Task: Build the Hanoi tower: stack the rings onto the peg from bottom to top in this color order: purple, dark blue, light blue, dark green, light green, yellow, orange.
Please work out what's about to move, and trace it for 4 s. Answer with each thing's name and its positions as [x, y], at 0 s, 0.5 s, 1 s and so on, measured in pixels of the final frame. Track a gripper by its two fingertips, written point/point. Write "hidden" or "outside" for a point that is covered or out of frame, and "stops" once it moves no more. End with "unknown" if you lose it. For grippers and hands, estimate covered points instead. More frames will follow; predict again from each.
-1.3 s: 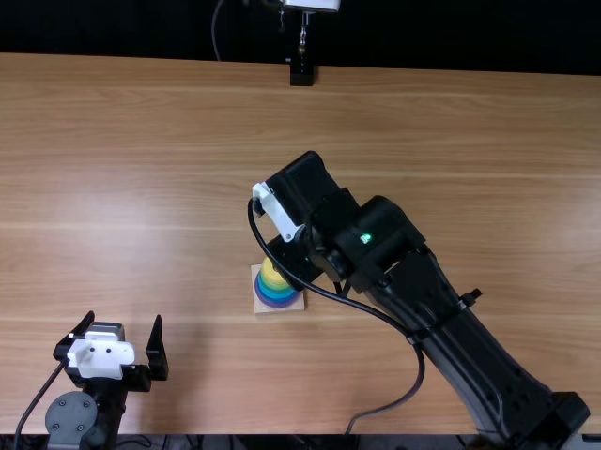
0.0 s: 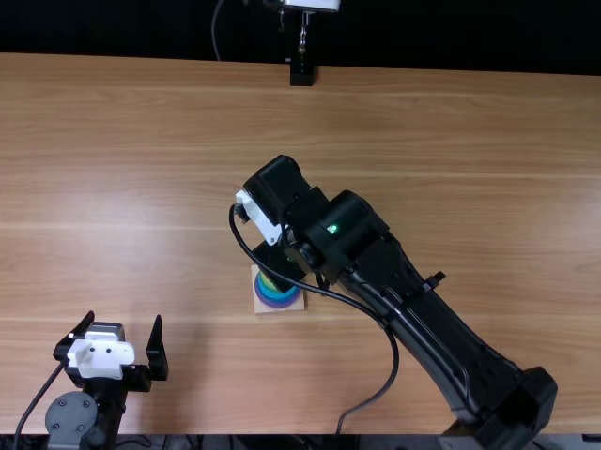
robot's right gripper: [261, 264]/[282, 244] [254, 269]/[288, 238] [242, 243]/[287, 206] [362, 160]/[429, 137] [453, 213]/[529, 203] [441, 293]/[510, 284] [432, 309]/[495, 304] [442, 308]/[506, 308] [442, 310]/[506, 310]

